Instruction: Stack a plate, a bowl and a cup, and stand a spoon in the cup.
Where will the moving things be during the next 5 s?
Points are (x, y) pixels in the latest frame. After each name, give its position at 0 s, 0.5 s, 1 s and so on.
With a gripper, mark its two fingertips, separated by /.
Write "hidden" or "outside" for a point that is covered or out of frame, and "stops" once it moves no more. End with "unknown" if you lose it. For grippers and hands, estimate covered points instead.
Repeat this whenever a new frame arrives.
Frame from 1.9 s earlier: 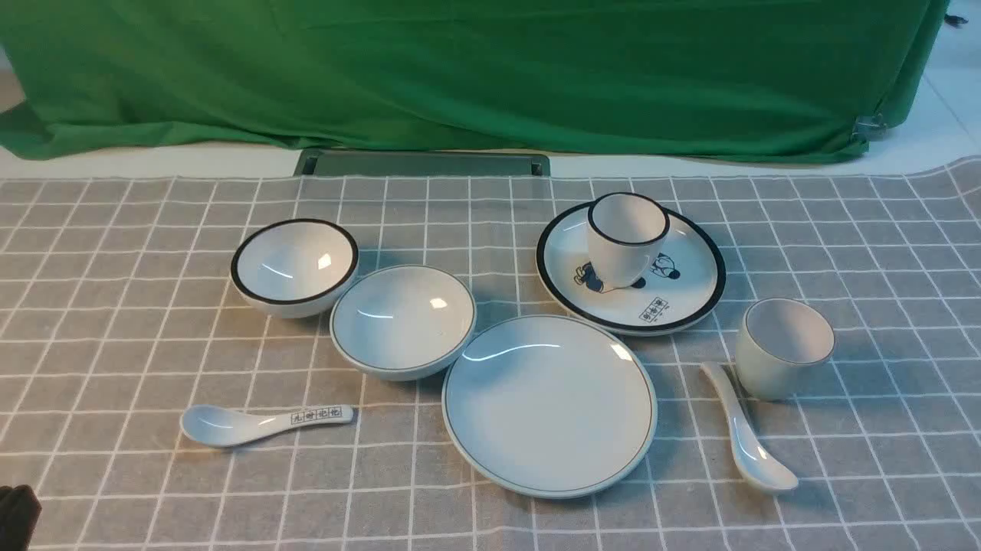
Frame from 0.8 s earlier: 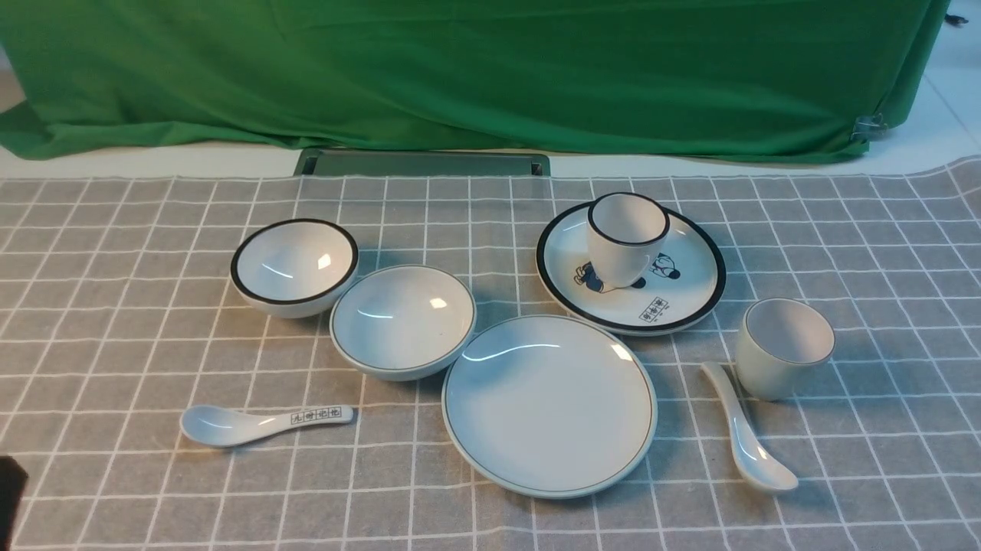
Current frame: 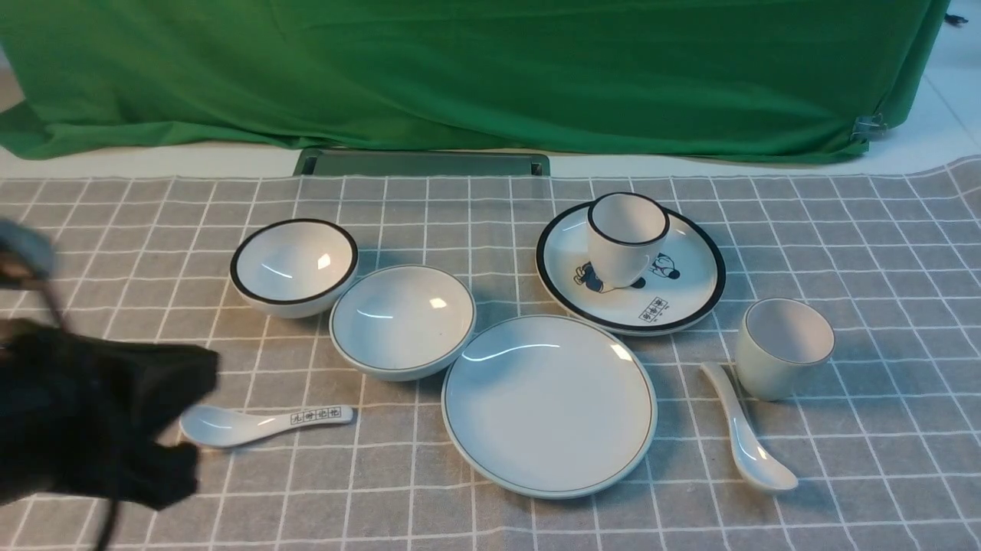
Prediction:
white bowl with thin rim line: (403, 323) (403, 323) (403, 323) (402, 320) (457, 329) (550, 346) (545, 376) (550, 390) stops
plain white cup: (783, 349) (783, 349) (783, 349) (783, 349) (783, 349) (783, 349) (783, 349) (783, 349) (783, 349) (783, 349) (752, 340)
robot's left gripper: (194, 365)/(197, 366) (358, 390)/(360, 392) (383, 343)/(390, 352) (393, 334)/(401, 378) (409, 365)/(409, 369) (561, 413)/(561, 416) (558, 433)/(559, 437) (554, 399)/(563, 455) (484, 303)/(489, 310) (302, 391)/(303, 393) (300, 390)/(301, 392)
robot's right gripper: outside outside outside outside outside outside outside outside (780, 360)/(819, 336) (729, 342)/(763, 327) (747, 354)/(754, 350)

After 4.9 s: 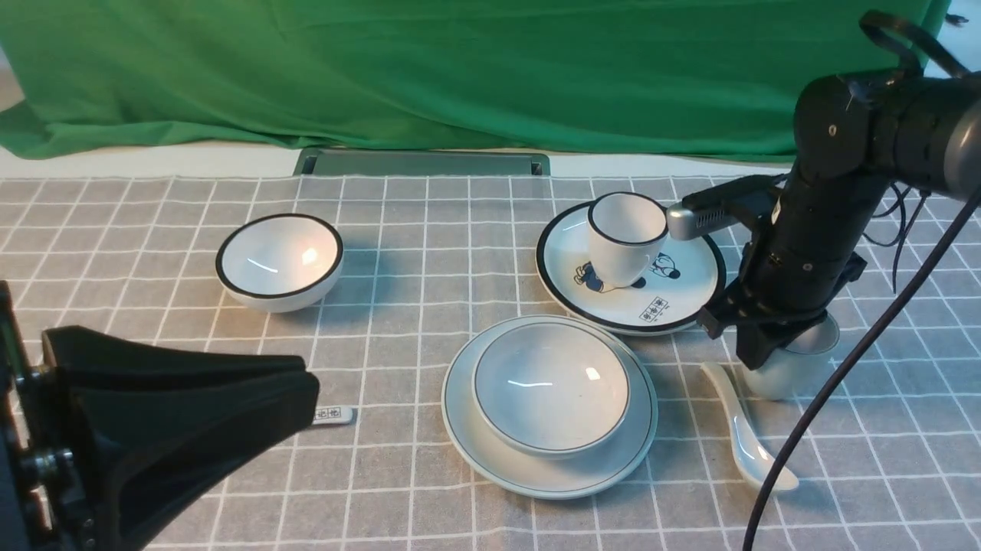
plain white cup: (788, 347) (610, 311) (583, 345) (560, 372) stops
plain white spoon: (750, 435) (750, 435) (750, 435) (750, 435) (750, 435) (752, 435) (761, 439) (671, 336) (605, 295) (571, 312) (542, 329)
robot's left gripper: (300, 390)/(301, 392) (300, 392)/(302, 395) (300, 401)/(302, 403) (299, 400)/(300, 402) (297, 399)/(298, 401) (297, 398)/(298, 401) (296, 407)/(298, 409) (291, 405)/(292, 407) (287, 403)/(288, 405) (287, 405)/(288, 407) (265, 412)/(267, 415)
robot's right gripper: (744, 358)/(752, 354) (570, 325)/(578, 319) (535, 371)/(542, 365) (515, 389)/(557, 362) (685, 252)/(725, 231) (697, 382)/(731, 373) (698, 393)/(727, 384) (685, 306)/(705, 299) (549, 197)/(573, 186) (535, 263)/(555, 253) (514, 264)/(558, 241)

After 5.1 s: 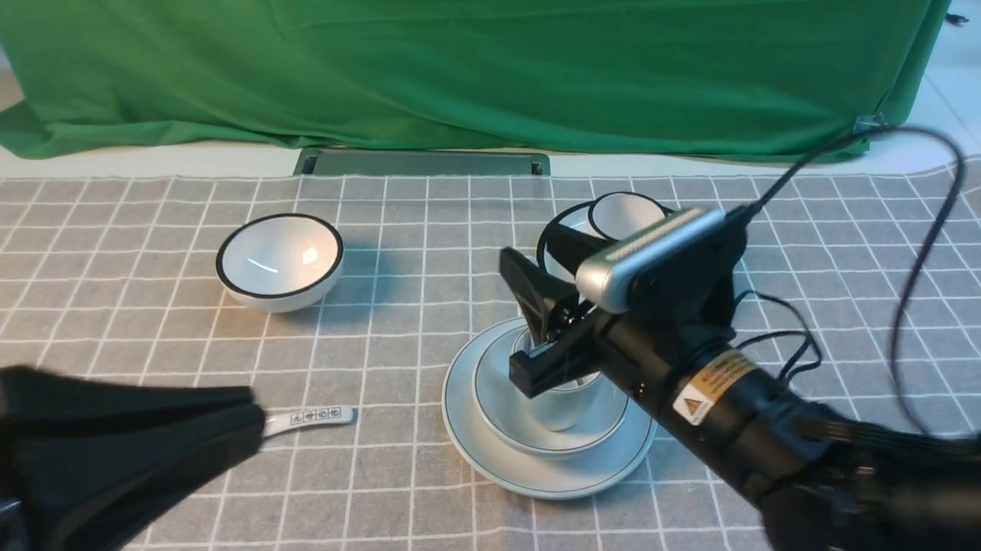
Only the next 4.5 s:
robot's left gripper: (239, 417)/(240, 419) (184, 478)/(185, 480) outside outside outside outside outside (49, 497)/(52, 497) stops
robot's right gripper: (504, 256)/(550, 232) (658, 466)/(665, 457) outside/(756, 546) (877, 481)/(879, 479) outside outside outside outside stops

